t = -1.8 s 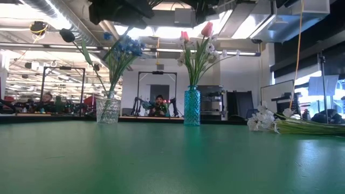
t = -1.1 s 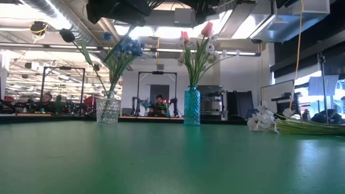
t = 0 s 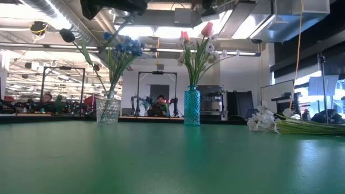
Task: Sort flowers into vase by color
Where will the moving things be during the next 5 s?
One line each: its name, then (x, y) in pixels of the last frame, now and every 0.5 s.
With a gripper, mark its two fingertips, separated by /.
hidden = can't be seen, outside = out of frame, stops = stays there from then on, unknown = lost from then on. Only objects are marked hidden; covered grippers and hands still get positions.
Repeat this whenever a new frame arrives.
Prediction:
blue flower bunch: (144, 5) (134, 11) (118, 11) (114, 12) (122, 21) (115, 33) (112, 44) (113, 54) stops
robot's left gripper: (145, 11)/(146, 11) (134, 22)/(134, 21) outside (115, 44)/(116, 43) (128, 44)/(128, 44) (116, 55)/(116, 55) (111, 60)/(111, 60) (112, 74)/(113, 74) (110, 74)/(116, 73) (98, 70)/(108, 70) (91, 63)/(100, 63)
robot's right gripper: outside outside outside outside/(240, 0) outside/(241, 11) outside/(241, 12) outside/(238, 17) (248, 5)/(236, 21) (247, 5)/(235, 21) (247, 5)/(235, 21) (254, 37)/(247, 49)

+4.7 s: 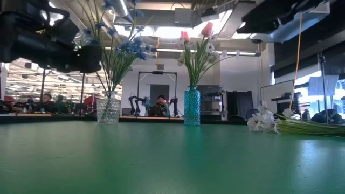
white flower bunch: (298, 123) (298, 123) (298, 123) (298, 123) (287, 119) (238, 16) (245, 11) (251, 5) stops
robot's left gripper: (92, 68)/(102, 68) (88, 59)/(94, 55) (84, 58)/(82, 46) (86, 55)/(82, 42) (85, 58)/(82, 45) (99, 43)/(95, 28) (179, 45)/(190, 40) (186, 73)/(200, 71) (180, 84)/(196, 82) (182, 87)/(199, 89) (184, 94)/(199, 92)
robot's right gripper: (242, 18)/(236, 30) (277, 61)/(270, 73) outside outside outside (242, 25)/(242, 26) outside outside outside stops

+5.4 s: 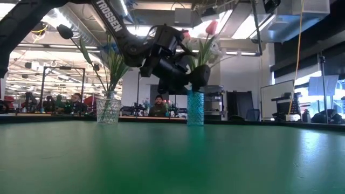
white flower bunch: (253, 6) (261, 5) (269, 3) (272, 2) hidden hidden hidden hidden hidden hidden hidden
teal glass vase with flowers: (195, 106) (196, 103) (198, 101) (202, 94) (215, 68) (221, 57) (218, 60) (223, 54) (215, 61) (214, 63) (208, 71)
robot's left gripper: (190, 93)/(202, 92) (205, 88)/(219, 86) (203, 78)/(218, 72) (196, 86)/(211, 79) (209, 57)/(222, 43) (218, 44)/(230, 27) (216, 46)/(229, 29) (219, 40)/(232, 22) (215, 44)/(228, 29) (212, 49)/(225, 35) (206, 55)/(219, 44)

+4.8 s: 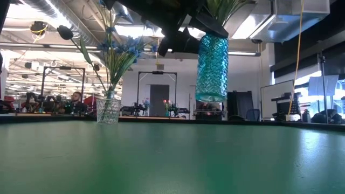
white flower bunch: hidden (271, 2) hidden (226, 3) (225, 5) (224, 8) (221, 11) (205, 24) (182, 44) (179, 55) (180, 56)
teal glass vase with flowers: (212, 65) (202, 79) (204, 82) (213, 75) (217, 70) (219, 65) (214, 67) (197, 82) (178, 97) (172, 104) (174, 104)
robot's left gripper: (212, 50)/(225, 36) (198, 63)/(212, 56) (202, 67)/(217, 60) (208, 60)/(223, 52) (218, 46)/(232, 34) (217, 46)/(232, 35) (215, 45)/(230, 34) (198, 62)/(213, 58) (170, 79)/(182, 76) (169, 91)/(181, 89) (165, 98)/(182, 96)
robot's right gripper: outside outside outside outside (220, 3)/(220, 3) (222, 26)/(222, 26) (226, 4)/(224, 10) outside outside stops

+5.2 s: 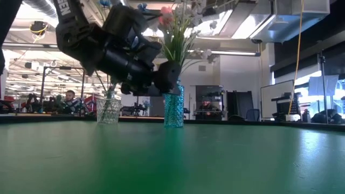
robot's left gripper: (163, 95)/(180, 94) (167, 64)/(175, 59) (119, 11)/(119, 11) (105, 29)/(105, 29) (93, 26)/(93, 26) (88, 35)/(88, 35) (84, 35)/(84, 35) (86, 38)/(86, 38) stops
robot's right gripper: outside outside (298, 6)/(298, 6) (300, 14)/(300, 14) (295, 17)/(295, 17) (272, 50)/(272, 50) (271, 50)/(271, 50) (268, 53)/(268, 53) stops

